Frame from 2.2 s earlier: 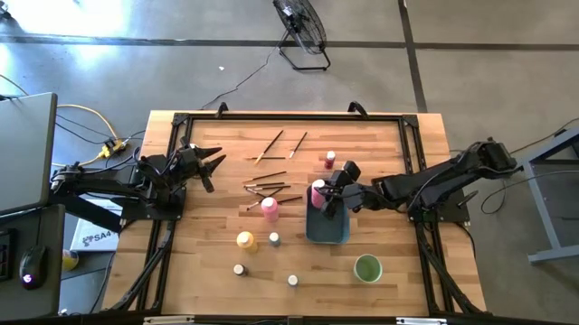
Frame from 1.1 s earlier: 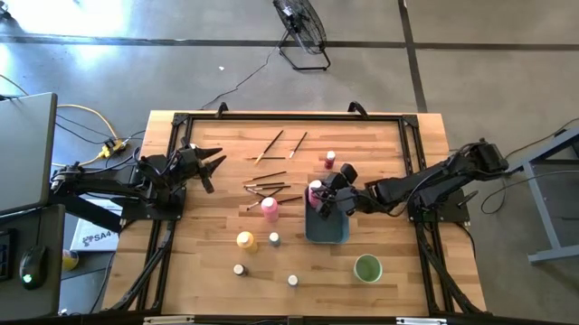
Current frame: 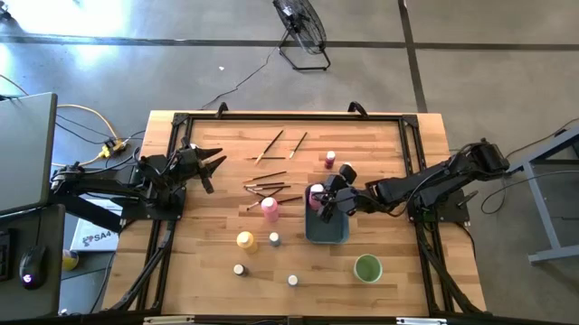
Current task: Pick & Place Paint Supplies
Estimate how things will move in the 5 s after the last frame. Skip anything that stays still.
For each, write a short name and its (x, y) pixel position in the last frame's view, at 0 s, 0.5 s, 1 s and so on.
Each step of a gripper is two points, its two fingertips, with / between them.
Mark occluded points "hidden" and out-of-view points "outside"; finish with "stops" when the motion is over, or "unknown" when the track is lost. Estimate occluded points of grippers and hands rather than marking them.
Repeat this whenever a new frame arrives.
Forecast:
robot's right gripper: (311, 192)/(316, 184) (314, 192)/(320, 179) (340, 191)/(344, 177) (345, 187)/(348, 177) (343, 184)/(343, 183) (343, 184)/(343, 184) (341, 186)/(341, 186) (341, 186)/(341, 186) (341, 186)/(341, 186) (341, 182)/(341, 182) (338, 175)/(338, 175)

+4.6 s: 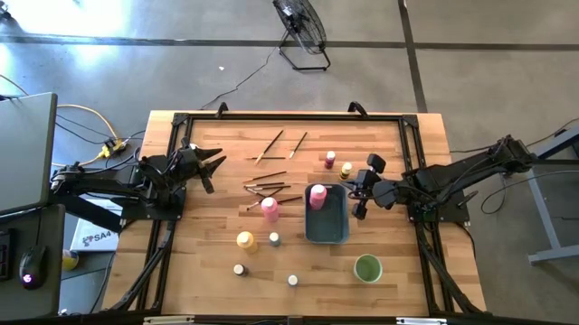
robot's right gripper: (341, 182)/(341, 182) (336, 173)/(336, 173) (335, 156)/(335, 156) (335, 152)/(336, 152) (332, 148)/(332, 148) (335, 148)/(335, 148) (335, 146)/(335, 146) (333, 149)/(336, 143) (332, 149)/(336, 143) (337, 156)/(339, 152) (342, 175)/(342, 171)

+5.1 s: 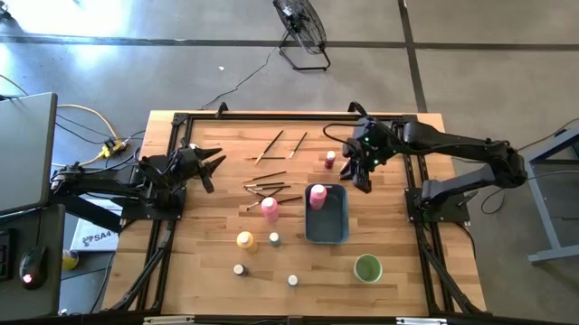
pink paint bottle: (270, 209) (270, 209) (270, 209) (270, 209) (270, 209) (270, 209) (270, 209) (270, 209) (274, 208) (280, 206) (284, 204)
robot's left gripper: (224, 151)/(228, 157) (231, 174)/(232, 181) (240, 193)/(240, 193) (249, 208)/(249, 208) (256, 209)/(256, 209) (255, 213)/(255, 213) (253, 211)/(253, 211) (260, 215)/(260, 215) (268, 217)/(268, 217) (274, 212)/(274, 212) (276, 216)/(276, 216)
robot's right gripper: (339, 179)/(340, 175) (327, 190)/(326, 185) (321, 187)/(320, 182) (321, 187)/(320, 182) (321, 188)/(320, 183) (321, 183)/(320, 177) stops

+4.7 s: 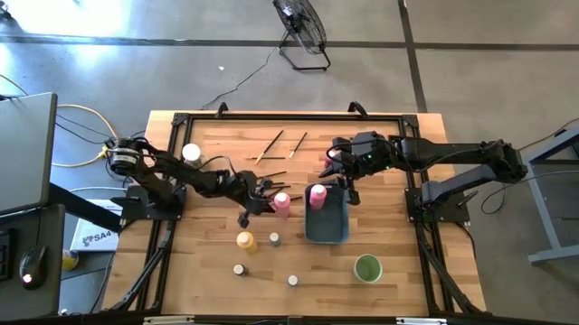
robot's left gripper: (275, 213)/(275, 213) (280, 217)/(280, 217) (284, 217)/(284, 217) (285, 217)/(285, 217) (282, 218)/(282, 218) (282, 217)/(282, 217) (271, 218)/(271, 218) (251, 200)/(251, 200) (234, 194)/(234, 194) (228, 187)/(228, 187) (227, 180)/(227, 180)
robot's right gripper: (320, 183)/(319, 178) (320, 182)/(319, 177) (320, 183)/(319, 178) (320, 183)/(320, 178) (321, 183)/(320, 178) (321, 183)/(320, 178) (320, 183)/(319, 178) (320, 182)/(319, 177) (320, 182)/(319, 177) (319, 182)/(318, 177) (305, 181)/(305, 176)

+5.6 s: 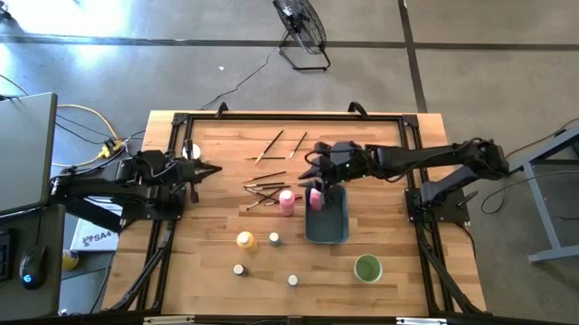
robot's right gripper: (297, 186)/(297, 181) (292, 185)/(292, 181) (291, 189)/(291, 186) (288, 199)/(288, 190) (286, 202)/(286, 185) (284, 202)/(284, 186) (284, 205)/(284, 189) (285, 204)/(285, 191) stops

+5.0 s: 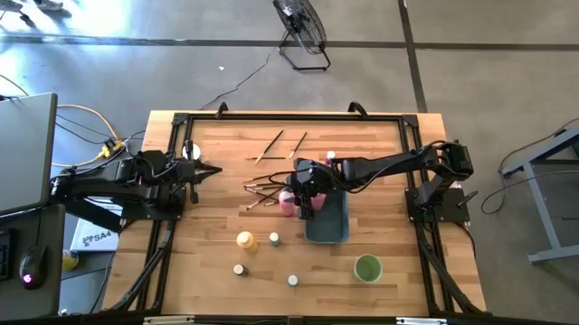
pink paint bottle: (287, 203) (287, 203) (287, 203) (287, 203) (287, 202) (287, 202) (287, 202) (287, 202) (290, 200) (293, 196) (297, 193)
robot's right gripper: (285, 200)/(285, 192) (285, 200)/(285, 192) (285, 199)/(285, 190) (286, 200)/(286, 189) (284, 201)/(284, 187) (284, 200)/(284, 189) (286, 199)/(286, 191) (285, 199)/(285, 190) (285, 198)/(285, 191) (286, 197)/(286, 191) (297, 187)/(298, 180)

